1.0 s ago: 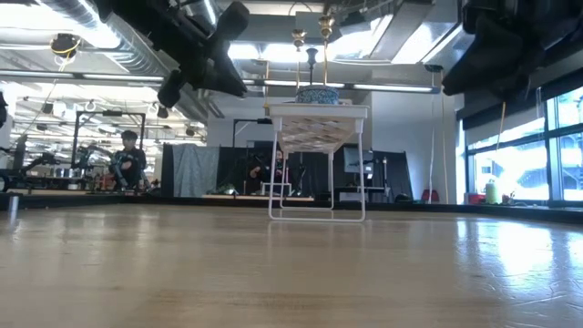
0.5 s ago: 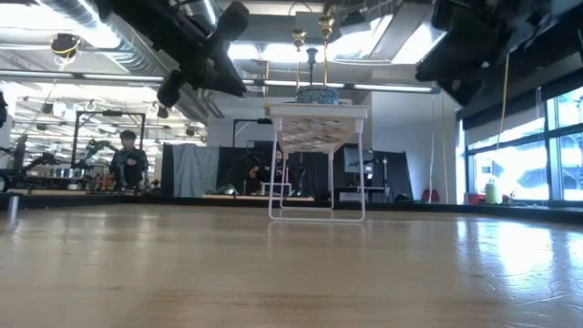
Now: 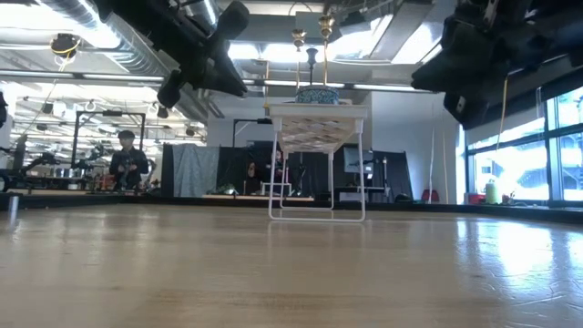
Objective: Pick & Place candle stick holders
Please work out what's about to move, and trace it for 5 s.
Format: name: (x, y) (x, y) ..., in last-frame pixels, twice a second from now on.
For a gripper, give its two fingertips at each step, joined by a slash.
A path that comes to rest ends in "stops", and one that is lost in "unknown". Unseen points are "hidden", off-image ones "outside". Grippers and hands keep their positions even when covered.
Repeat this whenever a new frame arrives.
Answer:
robot's left gripper: (244, 94)/(247, 92) (243, 98)/(246, 96) (244, 100)/(246, 97) (245, 96)/(248, 94) (245, 97)/(247, 94) (245, 97)/(247, 94) (246, 97)/(249, 94) (250, 96)/(253, 93) (274, 58)/(274, 58) outside (163, 27)/(163, 27)
robot's right gripper: (412, 79)/(411, 86) (428, 81)/(428, 82) (440, 97)/(440, 97) (445, 102)/(445, 102) (462, 106)/(462, 106) (474, 113)/(474, 113) (460, 93)/(460, 93) stops

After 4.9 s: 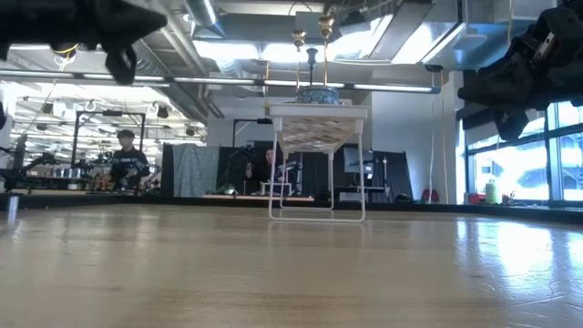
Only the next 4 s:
robot's left gripper: (170, 16)/(170, 16) (143, 41)/(143, 40) (145, 67)/(145, 67) stops

